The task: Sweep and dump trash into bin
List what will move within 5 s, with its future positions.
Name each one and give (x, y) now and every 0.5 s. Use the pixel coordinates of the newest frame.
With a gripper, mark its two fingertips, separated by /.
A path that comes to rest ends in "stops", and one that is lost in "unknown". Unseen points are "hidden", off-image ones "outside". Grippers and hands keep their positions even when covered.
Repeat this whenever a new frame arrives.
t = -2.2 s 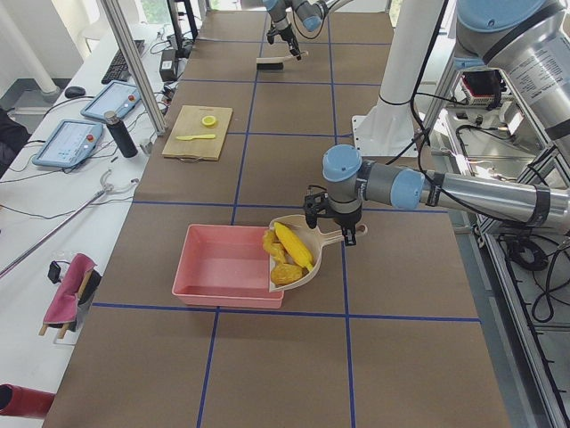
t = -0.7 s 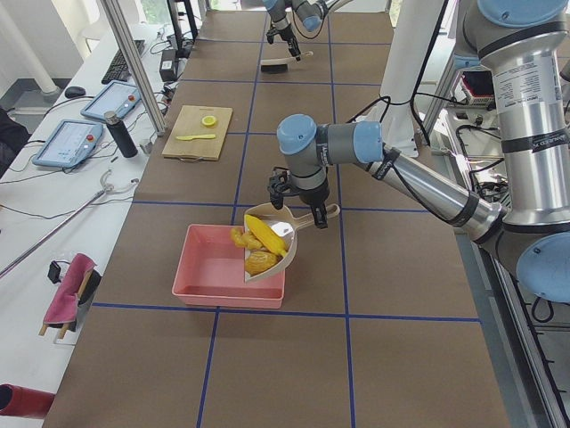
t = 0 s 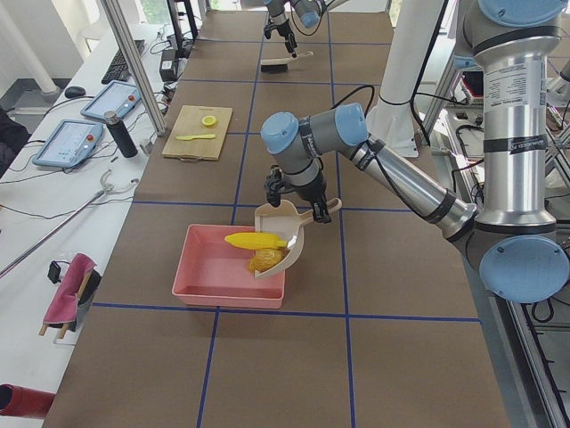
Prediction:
beige dustpan: (282, 235) (280, 229) (279, 224) (278, 221) (267, 212) (243, 197) (220, 181) (228, 174) (246, 169) (262, 166) (272, 167)
yellow corn cob: (254, 241) (226, 254) (201, 267) stops
yellow-brown potato: (267, 259) (252, 257) (237, 257) (222, 271) (214, 278) stops
robot's left gripper: (328, 217)/(328, 217) (323, 207)/(323, 207) (324, 202)/(324, 201) (326, 201)/(326, 201) (311, 198)/(311, 198) (280, 197)/(280, 197) (263, 183)/(263, 183) (280, 199)/(280, 199) (291, 194)/(292, 194) (298, 189)/(298, 189) (294, 194)/(294, 194)
robot's right gripper: (297, 61)/(298, 53) (286, 46)/(286, 37) (282, 25)/(282, 16) (290, 14)/(290, 6) (298, 14)/(298, 6) stops

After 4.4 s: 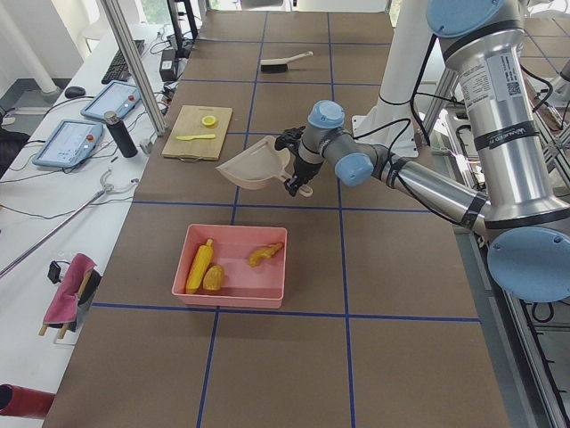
beige dustpan: (259, 166) (269, 167) (279, 167) (286, 169) (286, 174) stops
robot's left gripper: (297, 191)/(297, 191) (296, 192)/(296, 192) (290, 196)/(290, 196) (288, 197)/(288, 197) (287, 198)/(288, 198) (278, 195)/(298, 196) (271, 183)/(295, 182) (249, 183)/(270, 171) (235, 220)/(247, 198) (244, 254)/(243, 224) (255, 294)/(252, 263)

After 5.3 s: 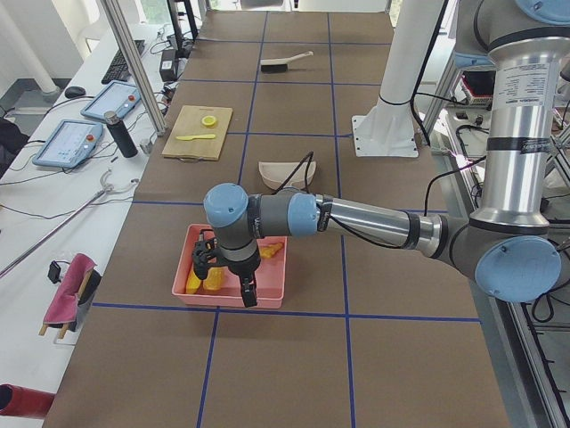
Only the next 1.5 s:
robot's left gripper: (254, 302)/(251, 271) (251, 322)/(251, 290) (254, 331)/(255, 298) (258, 326)/(255, 294)

